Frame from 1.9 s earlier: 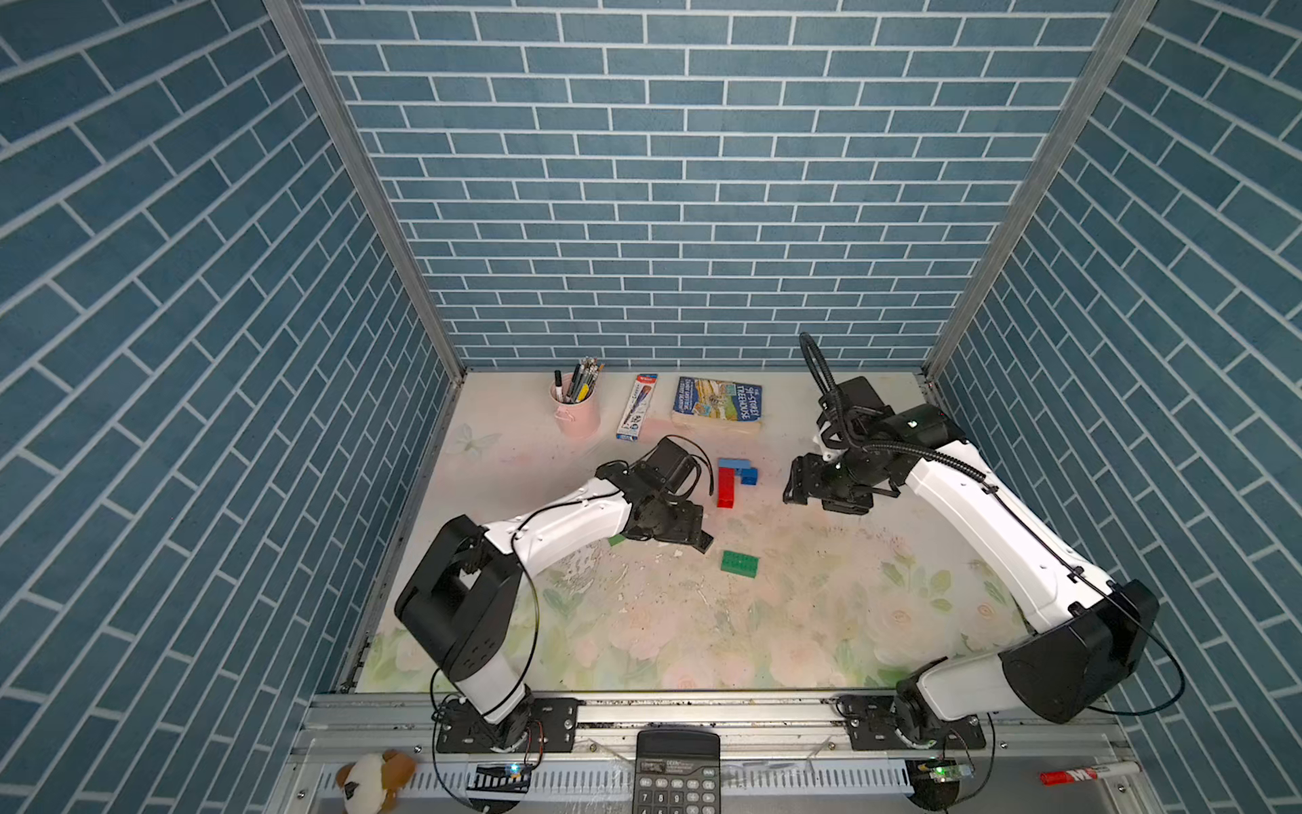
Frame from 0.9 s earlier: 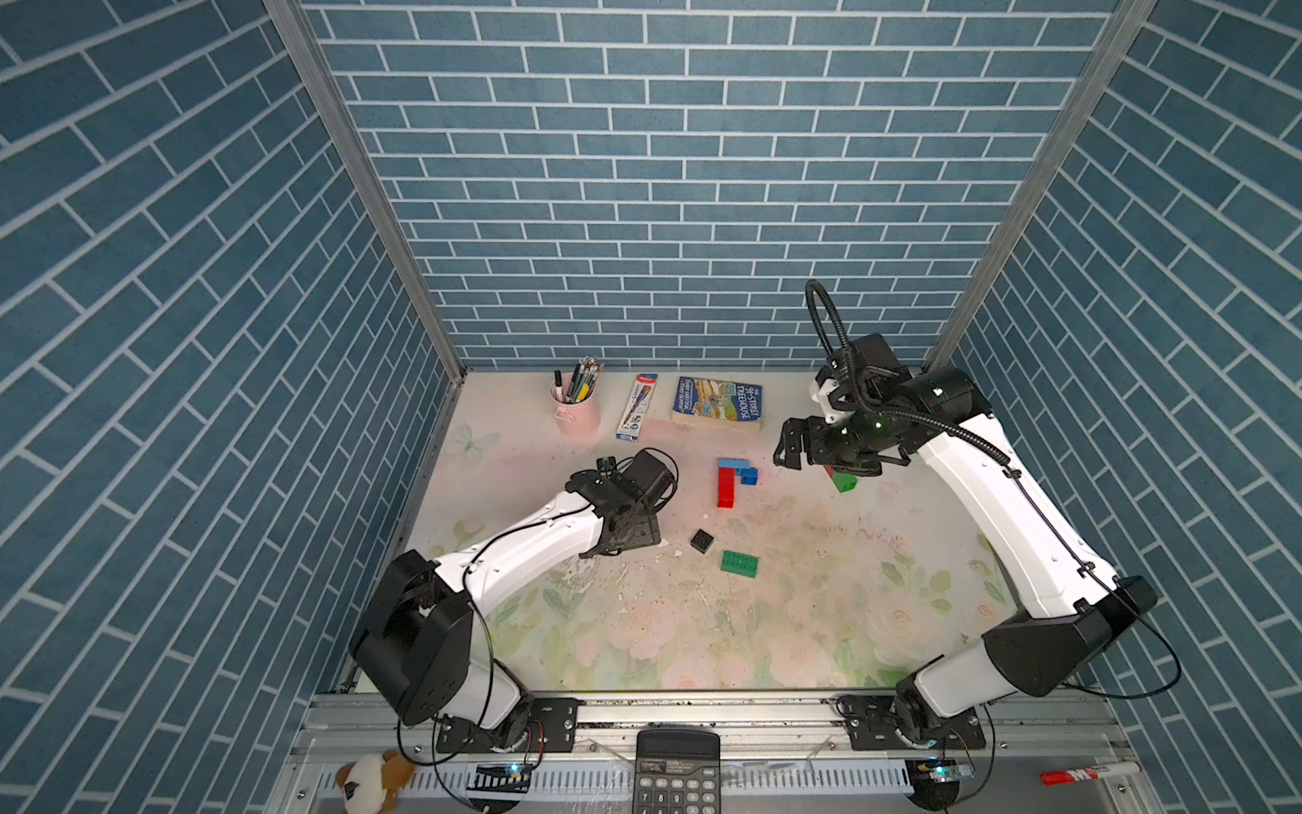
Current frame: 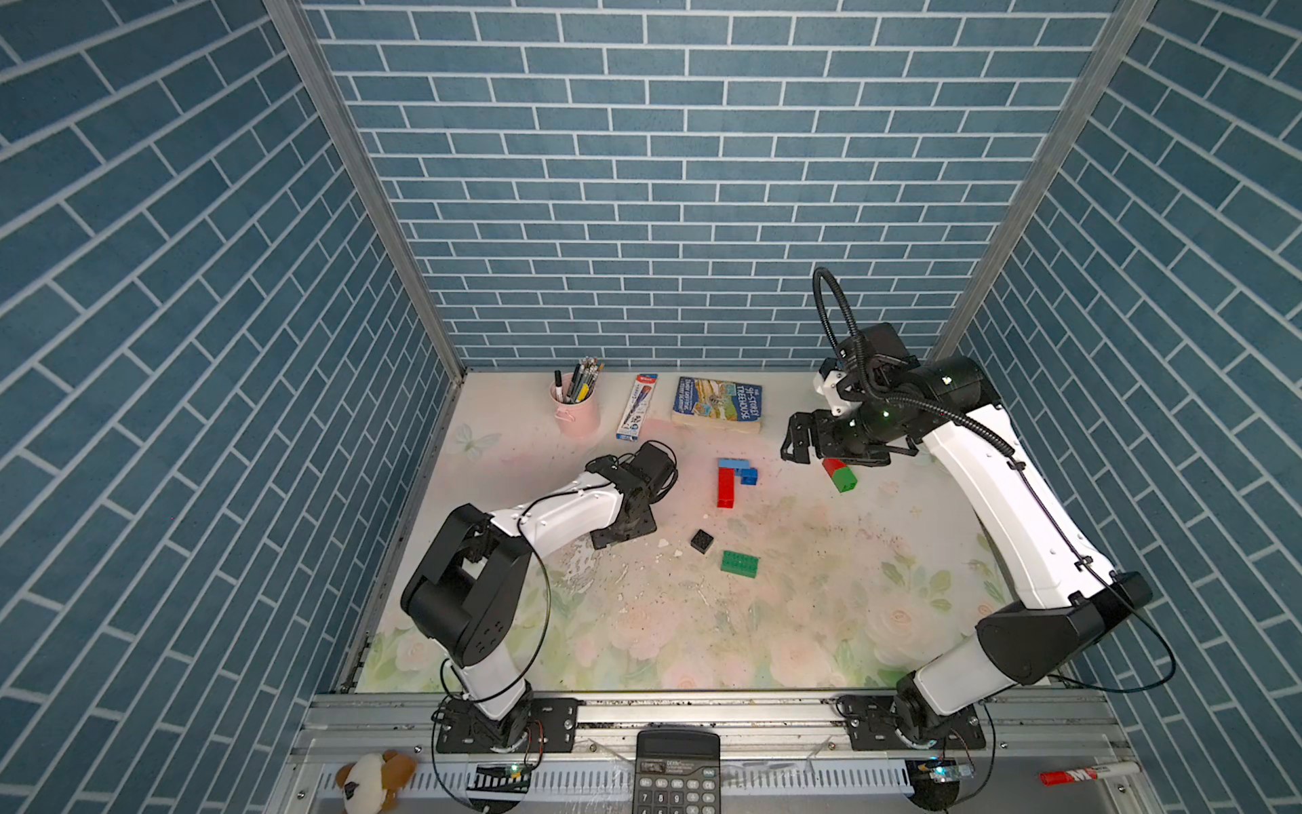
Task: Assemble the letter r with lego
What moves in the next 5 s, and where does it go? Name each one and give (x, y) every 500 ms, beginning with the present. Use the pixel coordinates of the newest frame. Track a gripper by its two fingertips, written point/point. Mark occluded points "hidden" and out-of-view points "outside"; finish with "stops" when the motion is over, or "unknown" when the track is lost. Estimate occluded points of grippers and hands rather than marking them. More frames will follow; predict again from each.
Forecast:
small green brick: hidden (619, 535) (620, 534) (622, 529) hidden hidden hidden (596, 511) hidden hidden hidden
robot's left gripper: (603, 535)/(635, 525) (602, 534)/(631, 527) (607, 529)/(632, 523) (611, 516)/(627, 513) (599, 483)/(615, 483) (600, 483)/(616, 483) (585, 483)/(601, 481) (589, 505)/(605, 503) (593, 507)/(609, 505) (603, 492)/(620, 489) (616, 498)/(632, 495)
robot's right gripper: (784, 453)/(838, 456) (779, 455)/(832, 458) (779, 453)/(831, 455) (780, 450)/(832, 453) (783, 446)/(835, 449) (791, 452)/(845, 455) (791, 455)/(845, 458) (794, 458)/(848, 461) (796, 458)/(850, 461) (793, 466)/(847, 469) (769, 467)/(814, 473)

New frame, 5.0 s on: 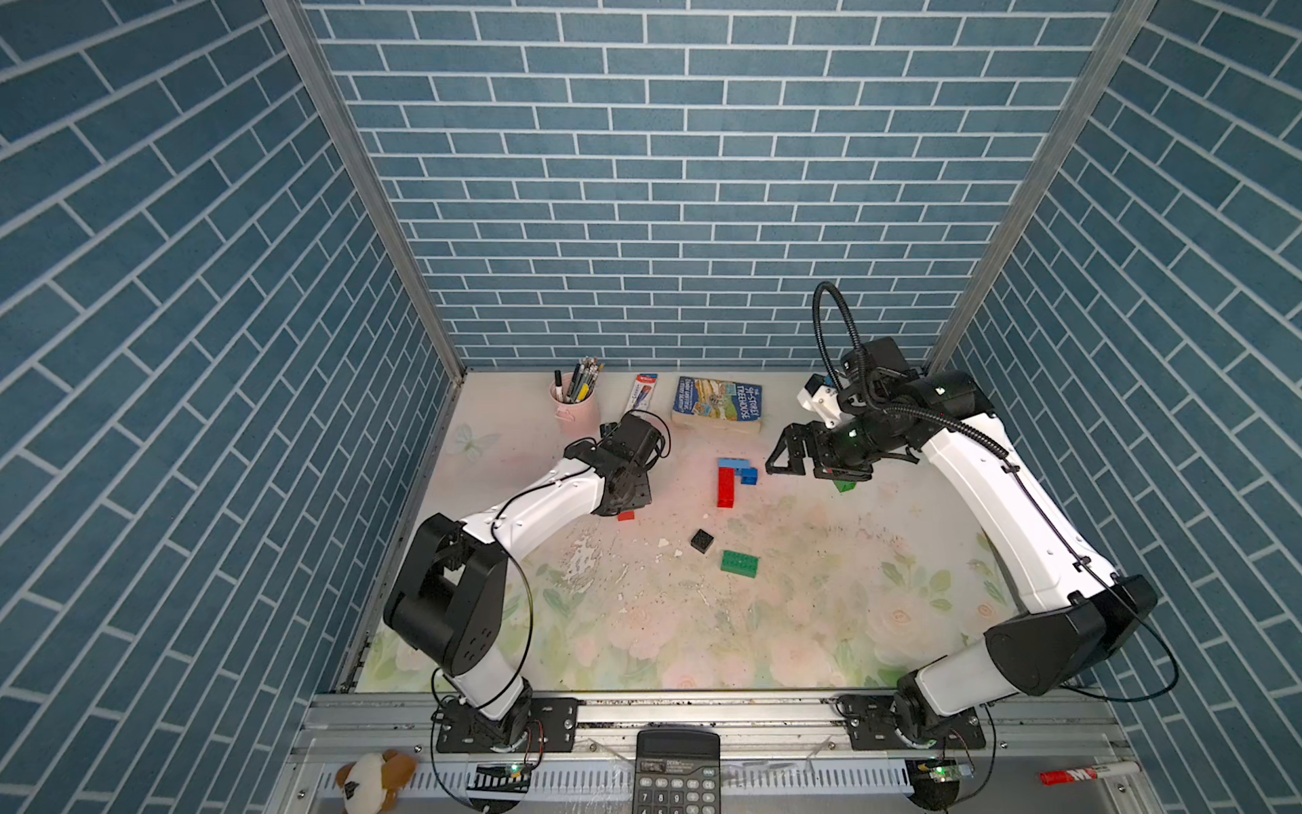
robot's left gripper: (616, 498)/(632, 495) (615, 502)/(631, 500) (618, 496)/(634, 495) (614, 495)/(630, 493) (616, 492)/(632, 491) (616, 495)/(632, 495) (611, 497)/(639, 496) (612, 463)/(653, 460) (674, 501)/(694, 503) (672, 539)/(685, 541) (684, 544)/(697, 546)
robot's right gripper: (769, 467)/(814, 473) (768, 466)/(812, 471) (766, 460)/(811, 464) (765, 456)/(810, 461) (766, 459)/(812, 464) (767, 459)/(814, 465) (768, 454)/(815, 461) (771, 469)/(820, 479) (809, 518)/(836, 526) (829, 538)/(858, 547) (836, 548)/(866, 558)

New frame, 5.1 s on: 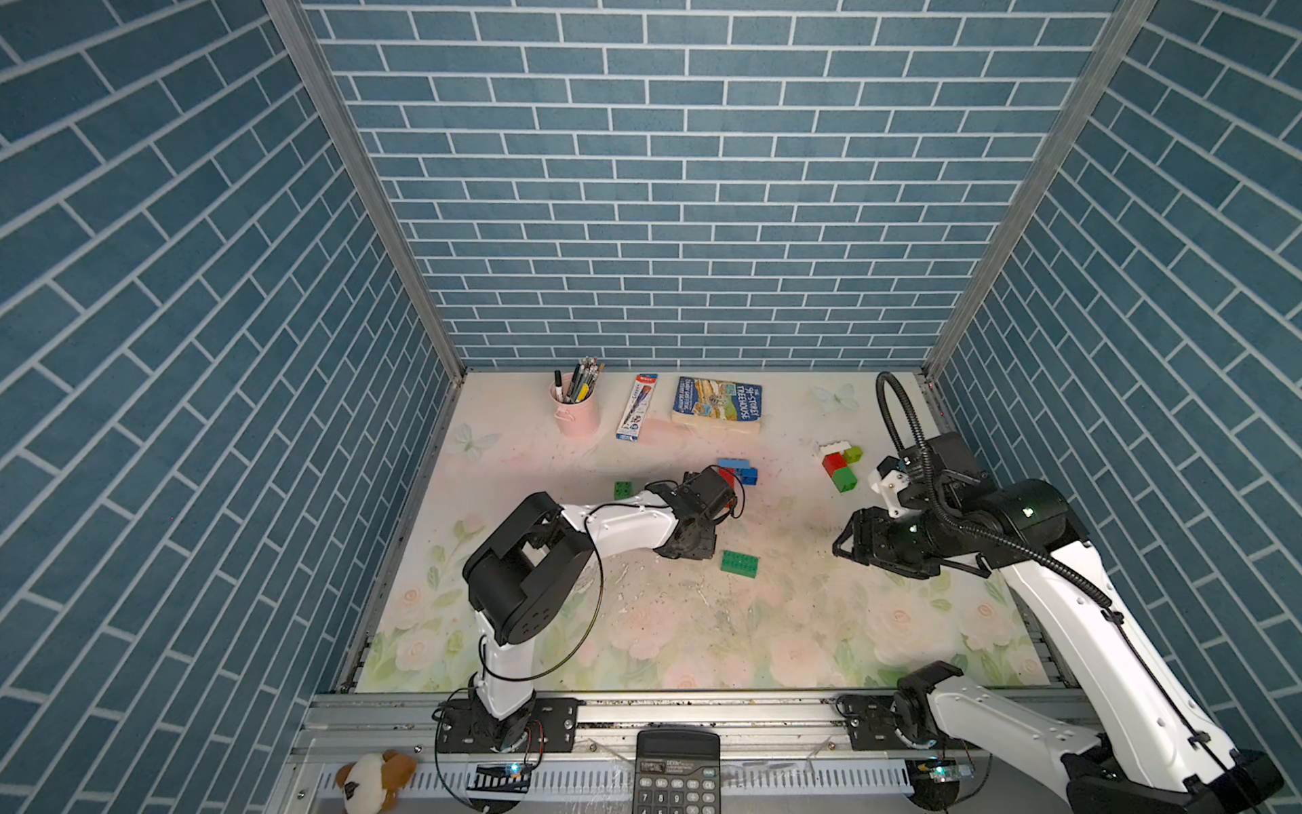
long green brick: (738, 564) (738, 564) (738, 564) (738, 564) (738, 564) (738, 564) (734, 558) (711, 532) (697, 530) stops
robot's left gripper: (684, 545)/(696, 546) (653, 512)/(685, 516) (555, 543)/(607, 539) (549, 559)/(603, 554) (548, 559)/(602, 554) (549, 555)/(603, 550) (552, 554)/(605, 549) (545, 551)/(599, 545) (531, 556)/(585, 549) stops
robot's right gripper: (834, 548)/(869, 559) (797, 553)/(853, 565) (742, 552)/(788, 562) (718, 561)/(765, 569) (719, 565)/(760, 571) (721, 565)/(760, 571) (721, 562)/(754, 567) (694, 518)/(727, 523) (678, 532)/(711, 535) (673, 540)/(705, 543) (670, 538)/(702, 541)

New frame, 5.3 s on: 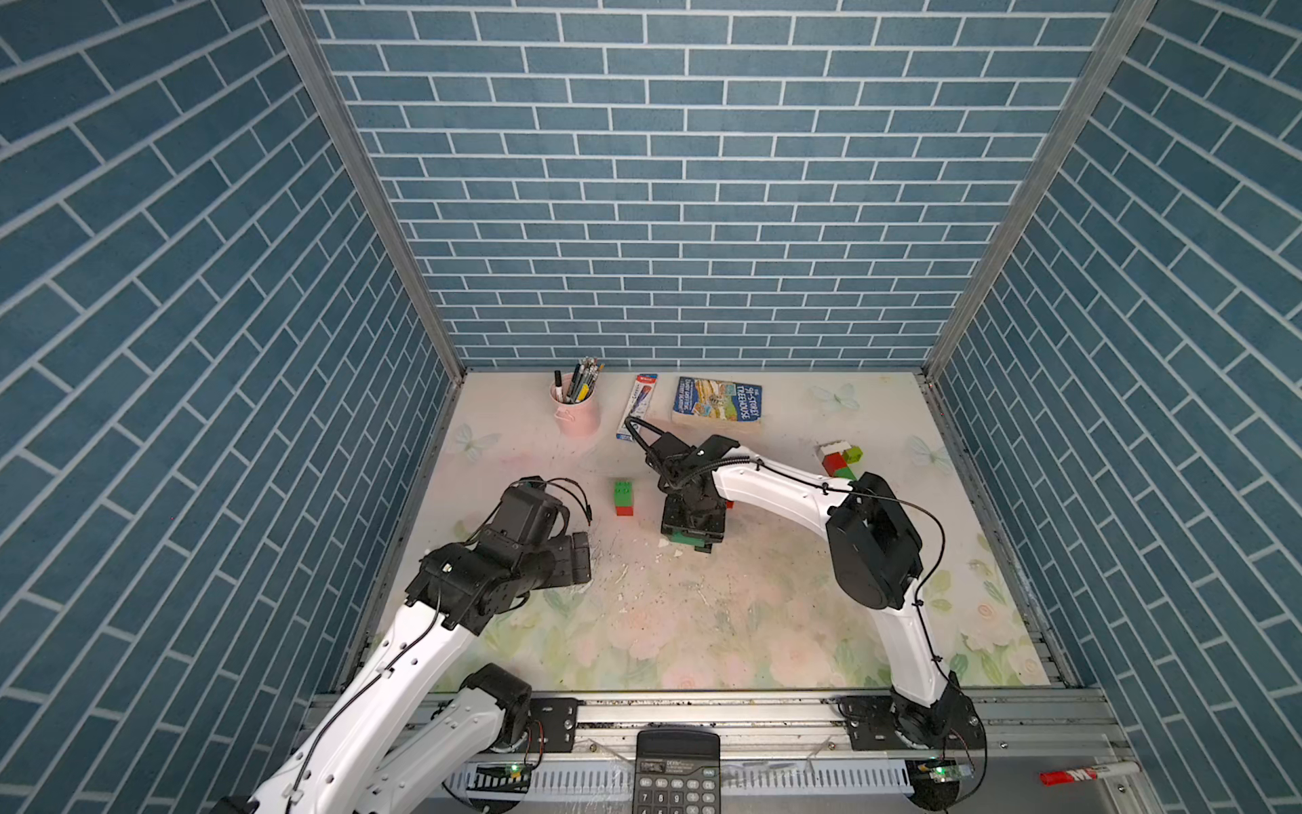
small green brick: (622, 492) (622, 492) (622, 492) (622, 492) (622, 492) (622, 492) hidden hidden (659, 515) stops
small red brick: (625, 507) (625, 507) (625, 507) (625, 507) (625, 507) (625, 507) (625, 507) (631, 509) (648, 527) (657, 537) (657, 537)
small black brick: (704, 541) (705, 542) (706, 543) (712, 495) (754, 486) (804, 490) (820, 485) (828, 484) (832, 492) (837, 498) (847, 500)
long green brick: (688, 535) (688, 536) (688, 537) (697, 488) (739, 479) (787, 482) (805, 477) (814, 477) (818, 484) (822, 490) (832, 492)
robot's left gripper: (534, 559)/(588, 553) (539, 558)/(592, 552) (540, 555)/(593, 548) (533, 526)/(583, 512) (589, 488)/(635, 480) (597, 495)/(639, 489) (613, 497)/(646, 493) (620, 502)/(638, 499) (642, 504)/(660, 502) (640, 512)/(671, 509) (655, 495)/(688, 498)
robot's right gripper: (671, 537)/(703, 542) (669, 539)/(701, 544) (670, 539)/(703, 543) (670, 479)/(704, 479) (733, 485)/(768, 485) (768, 484)/(804, 486) (788, 478)/(823, 482) (798, 477)/(833, 481) (799, 487)/(834, 491) (805, 488)/(839, 492) (815, 492)/(850, 496)

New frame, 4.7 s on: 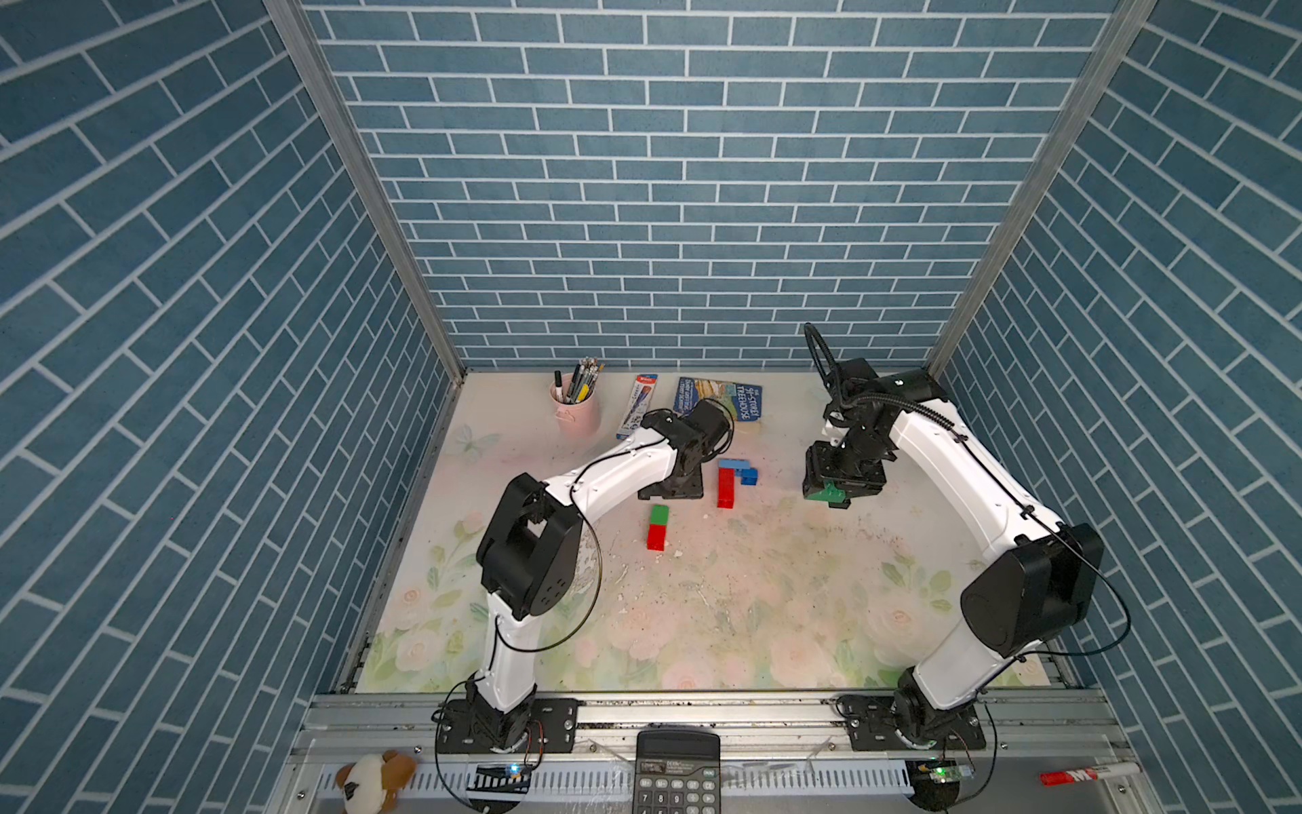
small black brick: (838, 499) (852, 501) (856, 501) (860, 506) (864, 512) (869, 519) (881, 539) (887, 543) stops
long green brick: (824, 490) (838, 492) (842, 491) (846, 496) (850, 502) (854, 509) (869, 529) stops
robot's left gripper: (649, 490)/(683, 489) (652, 509)/(684, 514) (649, 522)/(680, 527) (654, 526)/(674, 529) (646, 508)/(663, 509) (658, 503)/(674, 505) (667, 490)/(683, 491) (666, 496)/(682, 497) (668, 499)/(686, 500) (663, 501)/(694, 503) (661, 493)/(701, 498)
robot's right gripper: (807, 491)/(842, 495) (820, 491)/(855, 497) (824, 490)/(859, 496) (826, 489)/(862, 496) (826, 489)/(862, 496) (835, 508)/(871, 514) (848, 529)/(886, 535) stops

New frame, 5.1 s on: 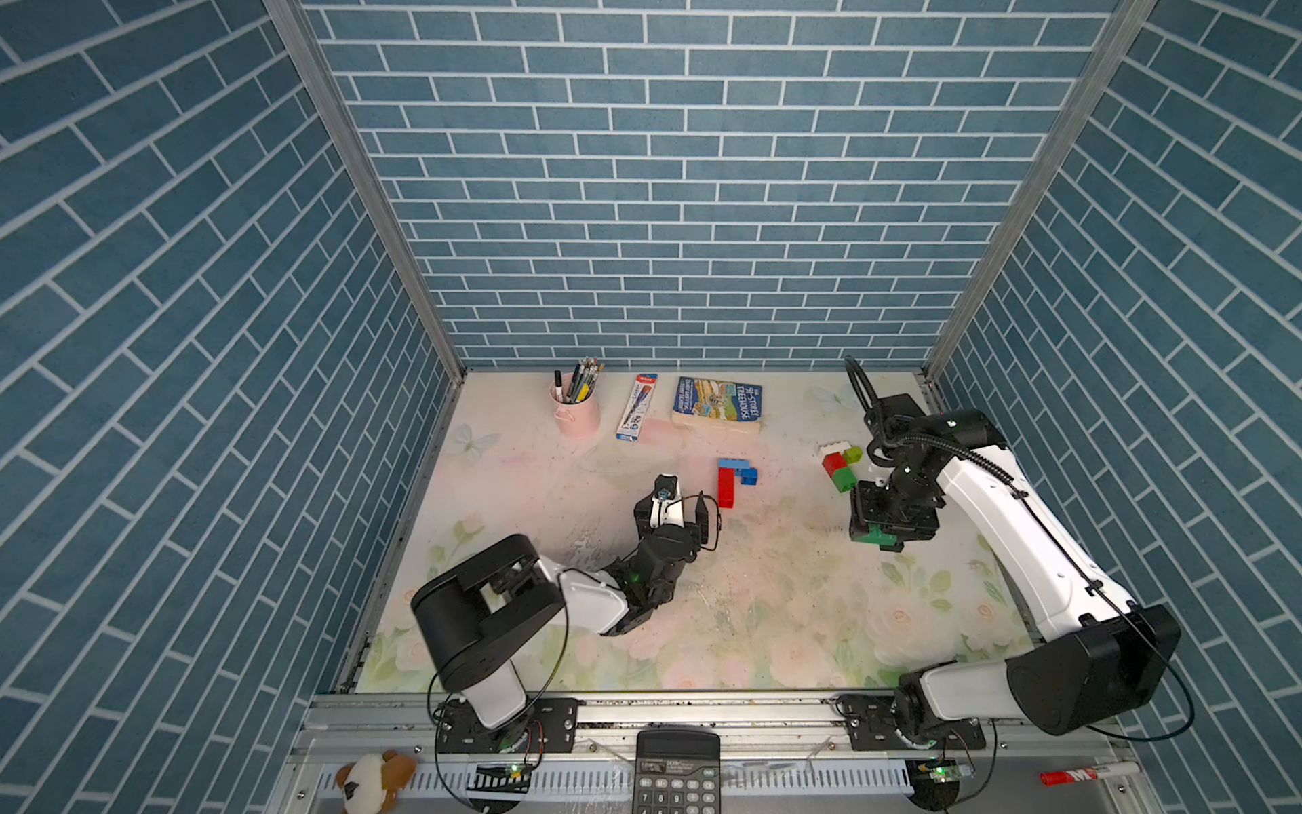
small black brick: (891, 543) (814, 497) (751, 479) (725, 488) (706, 497) stops
long green brick: (877, 533) (800, 488) (736, 471) (710, 480) (690, 489) (686, 497) stops
robot's left gripper: (661, 490)/(701, 494) (567, 455)/(615, 449) (573, 510)/(611, 504) (577, 512)/(613, 505) (575, 513)/(611, 506) stops
robot's right gripper: (853, 533)/(893, 538) (780, 490)/(815, 493) (701, 470)/(733, 472) (681, 483)/(715, 484) (670, 493)/(703, 495) stops

